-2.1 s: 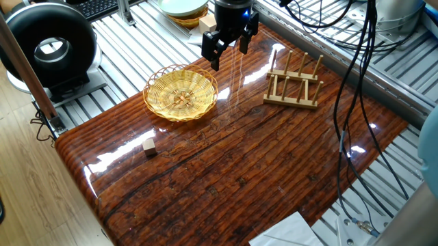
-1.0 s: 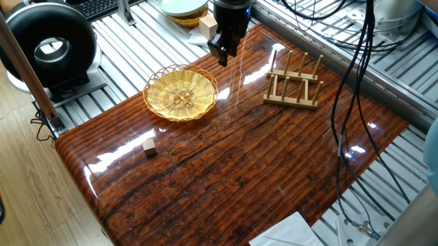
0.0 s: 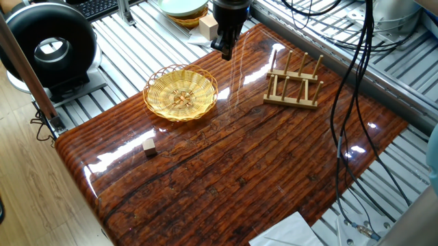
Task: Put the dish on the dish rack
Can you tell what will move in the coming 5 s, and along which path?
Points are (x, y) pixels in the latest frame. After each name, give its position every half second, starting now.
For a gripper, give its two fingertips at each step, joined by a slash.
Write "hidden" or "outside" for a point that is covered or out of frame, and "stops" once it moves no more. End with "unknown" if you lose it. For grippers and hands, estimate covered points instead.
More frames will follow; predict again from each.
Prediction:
gripper: (226, 59)/(227, 59) (226, 59)/(227, 59) (226, 60)/(227, 60) (225, 58)/(226, 58) (220, 57)/(220, 56) (210, 56)/(210, 56) (205, 57)/(206, 57) (210, 58)/(211, 58) (220, 59)/(221, 59) (220, 56)/(221, 56) (218, 53)/(219, 53)

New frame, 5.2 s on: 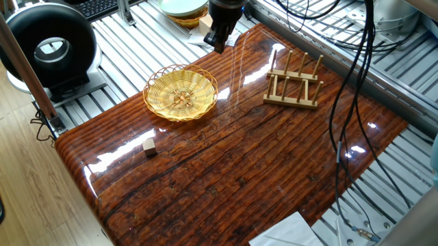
gripper: (218, 52)/(218, 52) (217, 53)/(217, 53) (218, 61)/(218, 61) (215, 73)/(217, 71) (219, 75)/(221, 71) (214, 76)/(217, 68) (209, 81)/(212, 75) (210, 83)/(214, 75) (210, 80)/(214, 72) (207, 80)/(211, 72) (206, 80)/(210, 72)

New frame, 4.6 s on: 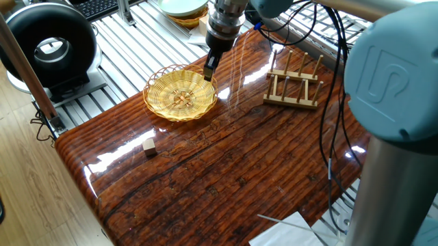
yellow wicker dish: (181, 93) (181, 93) (179, 94) (189, 97) (201, 98) (219, 98) (232, 96) (244, 94) (259, 90) (274, 84) (286, 73)
gripper: (207, 80)/(211, 72) (206, 80)/(210, 72) (204, 80)/(208, 73) (207, 76)/(207, 75) (217, 72)/(217, 72) (225, 65)/(225, 65) (236, 59)/(236, 59) (245, 56)/(245, 56) (259, 52)/(259, 51) (268, 46)/(268, 46) (279, 35)/(279, 35)

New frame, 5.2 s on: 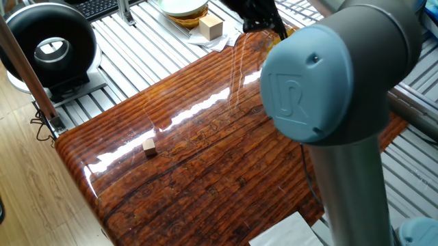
yellow wicker dish: (291, 69) (295, 60) (301, 51) (306, 43) (307, 38) (309, 33) (310, 31) (311, 31) (313, 32) (313, 36) (313, 38)
gripper: (283, 30)/(284, 30) (290, 23)/(290, 22) (296, 11)/(296, 11) (301, 8)/(301, 7) (305, 0)/outside outside outside outside outside stops

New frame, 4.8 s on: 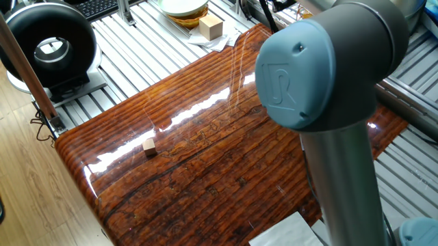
gripper: outside outside outside outside outside outside outside outside (304, 2)/(304, 1) (302, 4)/(302, 4) (301, 6)/(301, 6)

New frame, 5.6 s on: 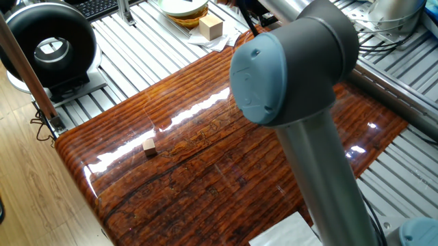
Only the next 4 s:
gripper: (302, 8)/(302, 8) (307, 3)/(308, 3) (306, 7)/(306, 7) (303, 10)/(303, 10) (294, 23)/(299, 10) (290, 23)/(295, 10) (290, 17)/(295, 5) (285, 18)/(287, 14) (265, 42)/(265, 42)

